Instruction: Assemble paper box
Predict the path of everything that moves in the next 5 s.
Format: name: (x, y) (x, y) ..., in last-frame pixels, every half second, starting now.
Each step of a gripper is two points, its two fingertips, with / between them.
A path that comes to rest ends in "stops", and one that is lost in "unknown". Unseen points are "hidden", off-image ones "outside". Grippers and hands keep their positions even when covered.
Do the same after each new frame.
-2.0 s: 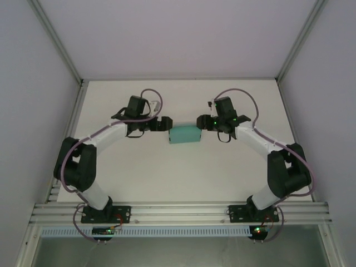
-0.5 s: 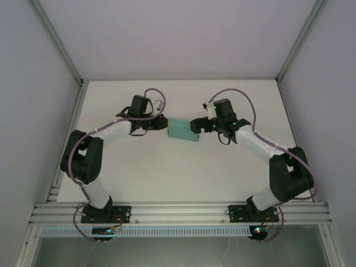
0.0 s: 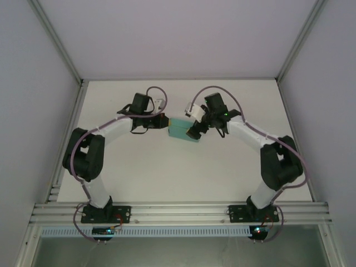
teal paper box: (184, 130) (186, 125) (187, 123) (187, 126) (187, 129) (191, 129) (186, 136) (187, 137) (187, 137) (185, 137) (184, 137)
robot's left gripper: (170, 122)/(170, 122) (168, 121)/(170, 121) (148, 120)/(164, 120) (142, 129)/(157, 126) (167, 135)/(179, 134) (178, 132)/(190, 130) (176, 129)/(188, 126) (177, 133)/(185, 132) (178, 133)/(184, 131) (173, 134)/(186, 132) (171, 143)/(183, 141)
robot's right gripper: (187, 131)/(195, 115) (189, 132)/(192, 124) (193, 128)/(195, 121) (189, 148)/(193, 130) (194, 124)/(207, 110) (187, 117)/(197, 112) (188, 128)/(197, 127) (187, 129)/(193, 129) stops

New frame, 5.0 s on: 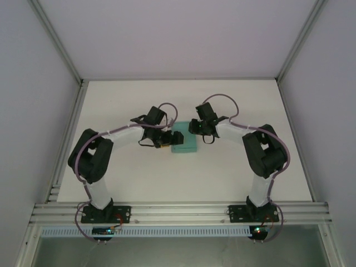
robot's left gripper: (171, 144)/(183, 142) (175, 151)/(184, 149) (181, 151)/(186, 149) (180, 150)/(186, 149) (166, 138)/(180, 136) (171, 130)/(181, 127) (178, 133)/(183, 131) (179, 133)/(184, 131) (169, 135)/(181, 133) (173, 137)/(182, 135) (180, 136)/(180, 136)

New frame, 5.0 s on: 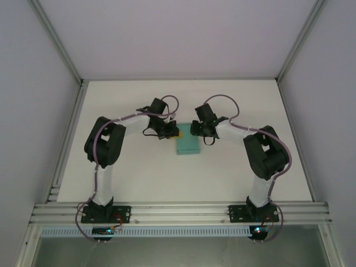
robot's left gripper: (180, 136)/(180, 136) (181, 134)/(181, 134) (176, 135)/(183, 134) (171, 143)/(181, 141) (178, 149)/(185, 148) (183, 148)/(183, 148) (183, 148)/(184, 148) (180, 148)/(185, 146) (165, 138)/(176, 135) (173, 127)/(183, 124) (181, 126)/(182, 125)

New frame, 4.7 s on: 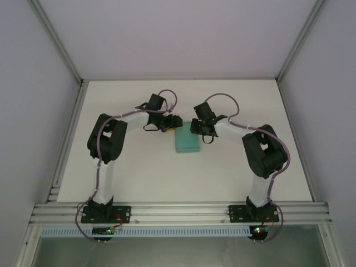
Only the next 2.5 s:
robot's left gripper: (176, 127)/(183, 125) (182, 125)/(182, 125) (179, 125)/(179, 125) (173, 129)/(182, 126) (149, 110)/(167, 108) (91, 134)/(110, 128)
robot's right gripper: (192, 130)/(196, 131) (194, 131)/(197, 132) (192, 127)/(195, 127) (191, 127)/(197, 127) (195, 115)/(214, 113) (239, 136)/(257, 139)

